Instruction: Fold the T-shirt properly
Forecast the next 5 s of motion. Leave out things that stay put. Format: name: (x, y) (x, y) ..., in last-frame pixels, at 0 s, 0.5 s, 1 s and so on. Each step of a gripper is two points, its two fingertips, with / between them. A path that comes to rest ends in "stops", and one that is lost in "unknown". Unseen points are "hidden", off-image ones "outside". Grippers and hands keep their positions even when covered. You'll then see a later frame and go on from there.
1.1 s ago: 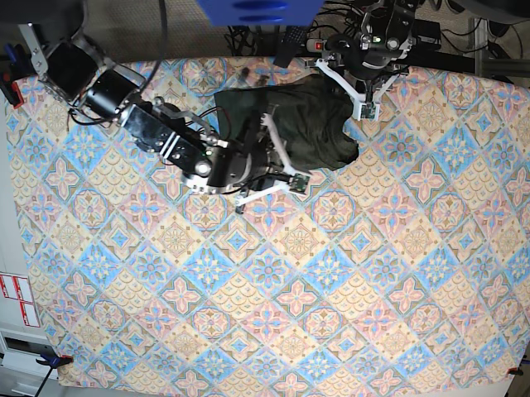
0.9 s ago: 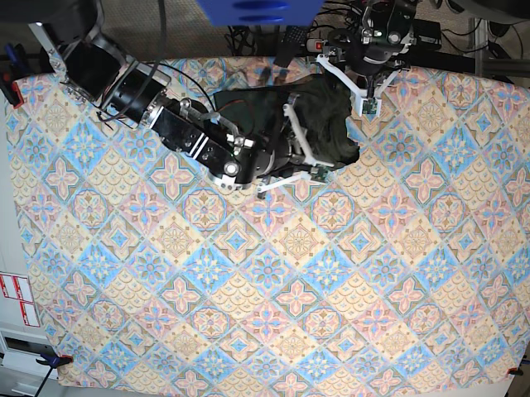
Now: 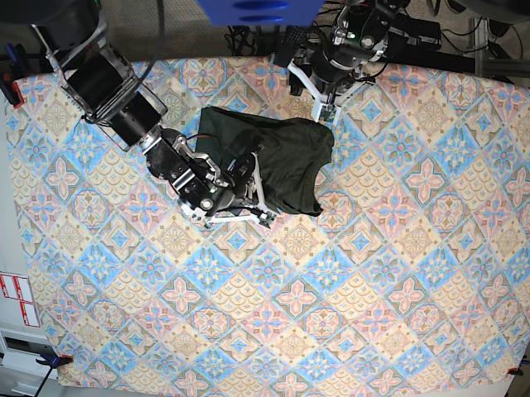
dark green T-shirt: (261, 160) (261, 160) (261, 160) (243, 160) (228, 165) (225, 165) (225, 165) (225, 165) (217, 169) (176, 187) (152, 196)
robot's left gripper: (308, 88)/(291, 84) (313, 113)/(296, 109) (321, 130)/(304, 126) (305, 163)/(289, 158) (266, 201)/(251, 194) (280, 199)/(264, 193) (358, 165)/(341, 164) (359, 152)/(341, 151) (359, 151)/(341, 150) (357, 153)/(339, 152) (357, 148)/(339, 147)
robot's right gripper: (244, 176)/(240, 181) (221, 209)/(216, 214) (203, 188)/(198, 192) (185, 153)/(181, 157) (180, 126)/(176, 132) (157, 159)/(152, 164) (235, 139)/(231, 145) (272, 132)/(269, 137) (246, 138)/(241, 142) (191, 162)/(186, 165) (175, 171)/(170, 174)

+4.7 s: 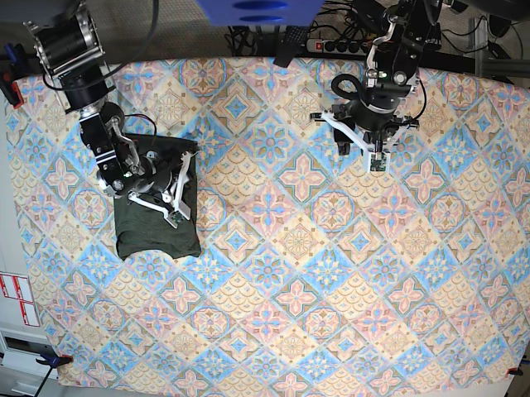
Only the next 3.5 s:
robot's left gripper: (357, 147)/(339, 146) (358, 139)/(340, 138) (361, 106)/(343, 104) (373, 48)/(361, 46) outside outside outside (360, 15)/(351, 12)
robot's right gripper: (179, 168)/(175, 171) (175, 168)/(170, 171) (114, 135)/(109, 137) (98, 65)/(97, 65) (105, 0)/(104, 0) outside outside outside

